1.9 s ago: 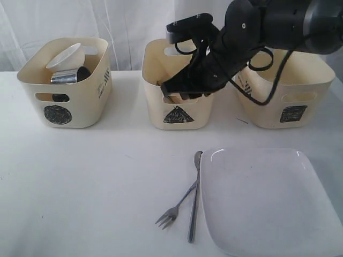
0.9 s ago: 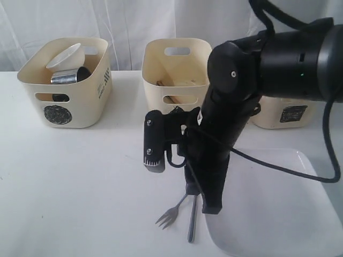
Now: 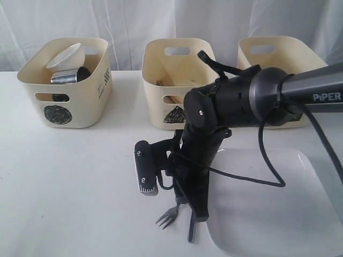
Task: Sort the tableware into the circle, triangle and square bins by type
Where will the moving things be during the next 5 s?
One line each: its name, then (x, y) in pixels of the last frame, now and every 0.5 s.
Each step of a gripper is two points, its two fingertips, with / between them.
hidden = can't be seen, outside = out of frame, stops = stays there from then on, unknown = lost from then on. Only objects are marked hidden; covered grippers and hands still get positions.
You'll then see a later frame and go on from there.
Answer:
metal fork: (178, 204) (178, 204) (178, 204) (173, 200) (153, 183) (128, 142) (142, 100) (168, 58) (180, 34) (177, 71) (180, 95)
long metal spoon: (196, 195) (196, 195) (197, 195) (202, 200) (205, 203) stops
white square plate: (270, 203) (270, 203) (272, 203) (279, 207) (283, 209) stops
robot's right gripper: (180, 203)/(177, 186) (184, 206)/(179, 189) (187, 209)/(181, 193) (183, 206)/(182, 203) (155, 188)/(155, 185) (121, 145)/(123, 143) (138, 101)/(141, 100) (173, 59)/(175, 58) (178, 26)/(181, 25) (174, 49)/(180, 47) (173, 60)/(186, 55)

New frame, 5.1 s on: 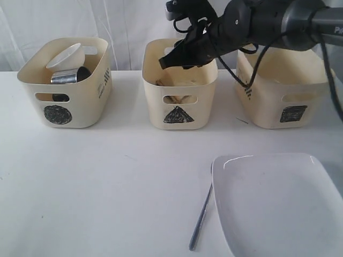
robot's right gripper: (176, 61)/(189, 56) (194, 191)/(199, 175) (200, 211)/(197, 187) (210, 235)/(198, 210) (208, 237)/(195, 213) (197, 239)/(186, 215) (193, 237)/(185, 213) (203, 232)/(195, 207) (206, 235)/(198, 210) (182, 231)/(177, 205) (153, 201)/(163, 179)

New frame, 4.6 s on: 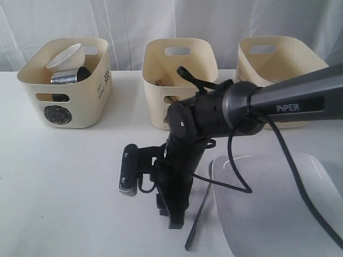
long metal spoon: (204, 203) (204, 203) (204, 203) (204, 203) (204, 203) (204, 203) (199, 202) (187, 199) (176, 197) (172, 196) (171, 196)
robot's right gripper: (164, 214)/(164, 190) (151, 195)/(166, 176) (160, 198)/(190, 197) (179, 197)/(216, 205) (173, 194)/(209, 203) (174, 200)/(210, 209) (172, 203)/(207, 211) (152, 205)/(186, 204) (146, 205)/(179, 197) (141, 201)/(174, 195) (145, 197)/(179, 196)

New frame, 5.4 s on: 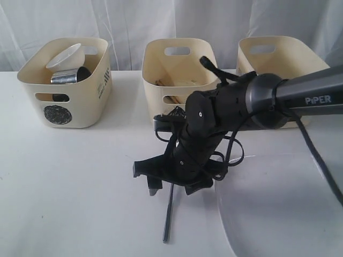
long metal spoon: (171, 196) (171, 196) (171, 196) (171, 196) (171, 196) (171, 196) (171, 196) (146, 169) (130, 121) (169, 32) (175, 29)
robot's right gripper: (151, 191)/(185, 190) (155, 172)/(190, 172) (159, 185)/(194, 190) (154, 185)/(188, 184) (152, 189)/(187, 189) (157, 198)/(185, 196) (167, 195)/(170, 195) (144, 175)/(148, 174) (127, 122)/(131, 122) (166, 27)/(170, 27) (173, 29)/(176, 29)

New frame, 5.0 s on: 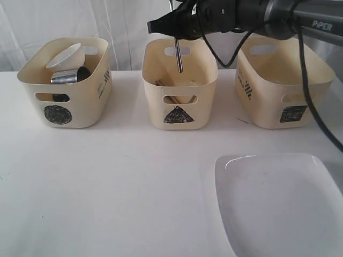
long metal spoon: (175, 29) (176, 50) (176, 97) (176, 98) (176, 96) (176, 94) stops
robot's right gripper: (173, 29)/(176, 29) (175, 43)/(178, 43) (175, 47)/(189, 45) (192, 37)/(209, 34) (239, 105)/(259, 100) (280, 181)/(302, 179) (334, 182)/outside outside outside outside outside

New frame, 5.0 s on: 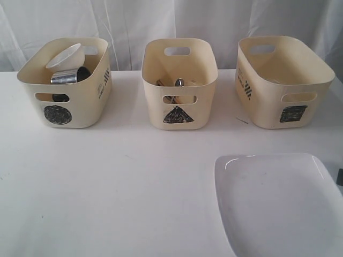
white square plate: (285, 209) (285, 209) (285, 209) (285, 209) (285, 209) (285, 209) (285, 209) (280, 209) (257, 210) (263, 198) (272, 184)
robot's right gripper: outside (330, 192)/outside (321, 197)/outside (338, 195)/outside (337, 206)/outside (334, 211)/outside (326, 213)/outside (318, 217)/(342, 221) (313, 230)/(320, 232) (325, 189)/(327, 190) (335, 150)/(337, 151)

